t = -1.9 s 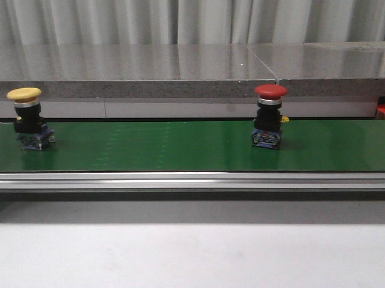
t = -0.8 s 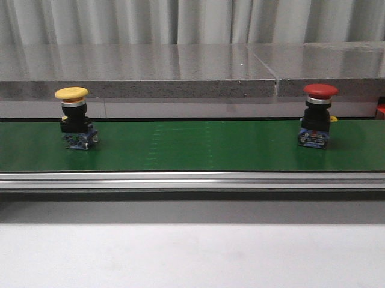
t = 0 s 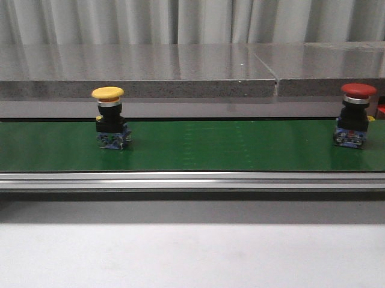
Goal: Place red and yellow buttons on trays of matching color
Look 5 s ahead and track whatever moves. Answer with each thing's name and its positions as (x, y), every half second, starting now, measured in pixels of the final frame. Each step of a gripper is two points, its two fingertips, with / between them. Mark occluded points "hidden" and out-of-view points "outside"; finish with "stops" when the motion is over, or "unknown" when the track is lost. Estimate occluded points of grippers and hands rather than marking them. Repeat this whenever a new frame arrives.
red mushroom push button: (355, 116) (366, 97) (377, 78) hidden hidden hidden hidden hidden hidden hidden hidden
yellow mushroom push button: (111, 118) (134, 118) (156, 118) (178, 117) (200, 117) (223, 117) (246, 117) (269, 117) (291, 116) (315, 116) (339, 116)
robot's right gripper: outside (364, 94)/outside (365, 98)/outside outside outside outside outside outside outside outside outside

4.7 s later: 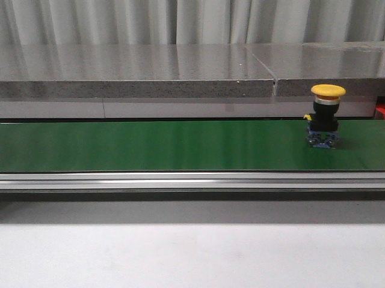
yellow mushroom push button: (325, 116) (349, 116) (372, 116) (381, 112) hidden hidden hidden hidden hidden hidden hidden
robot's right gripper: outside outside (365, 83)/outside (367, 105)/outside outside outside outside outside outside outside outside

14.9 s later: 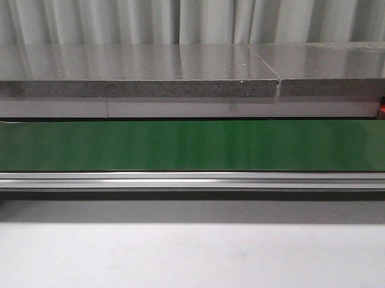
red mushroom push button: hidden hidden hidden hidden hidden (1, 124) (17, 123) (37, 122) (60, 122) (84, 122) (109, 121)

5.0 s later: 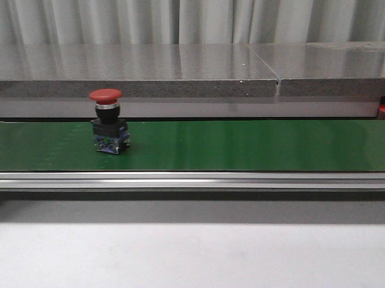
red mushroom push button: (109, 121) (131, 121) (154, 121) (176, 121) (198, 121) (221, 121) (245, 121) (268, 121) (291, 121) (315, 120) (333, 120)
yellow mushroom push button: hidden hidden hidden hidden (0, 126) (5, 123) (24, 122) (45, 122) (67, 122) (90, 122) (107, 122)

